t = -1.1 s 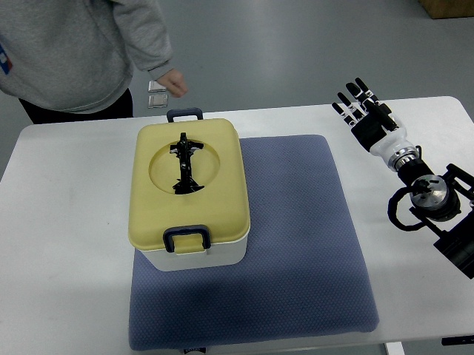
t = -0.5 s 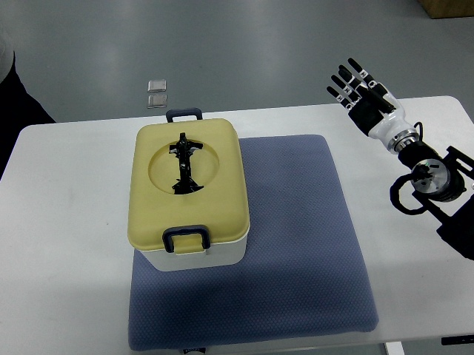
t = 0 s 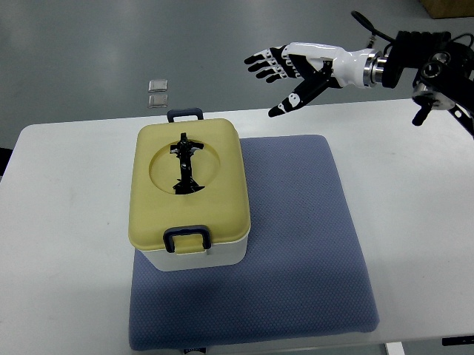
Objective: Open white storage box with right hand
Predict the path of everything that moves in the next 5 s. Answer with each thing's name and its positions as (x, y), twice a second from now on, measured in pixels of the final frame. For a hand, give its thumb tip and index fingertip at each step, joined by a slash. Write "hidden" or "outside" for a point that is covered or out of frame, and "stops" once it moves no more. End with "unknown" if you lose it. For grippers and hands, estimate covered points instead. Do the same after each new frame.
yellow lid with black handle: (189, 183) (189, 183) (189, 183) (189, 183) (188, 182) (193, 173) (226, 147) (260, 120) (322, 126) (351, 154) (317, 180)
right black-and-white robot hand: (270, 114)/(246, 61) (222, 142)/(169, 98) (205, 147)/(147, 106) (198, 153)/(140, 111) (189, 161)/(134, 125) (191, 149)/(154, 132) (229, 115)/(198, 102) (267, 81)/(242, 71) (330, 89)/(309, 81) (363, 129)/(345, 122) (317, 159)/(301, 153)

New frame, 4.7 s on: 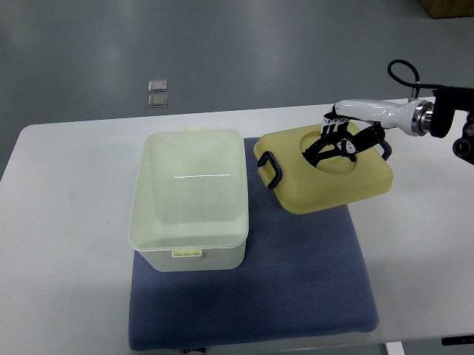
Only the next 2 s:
yellow lid with black handle: (324, 167) (313, 189) (311, 194) (309, 199) (307, 203)
right black-and-white robot hand: (340, 146)/(323, 141) (302, 167)/(286, 161) (312, 141)/(302, 120) (322, 115)/(318, 78) (330, 95)/(331, 44)

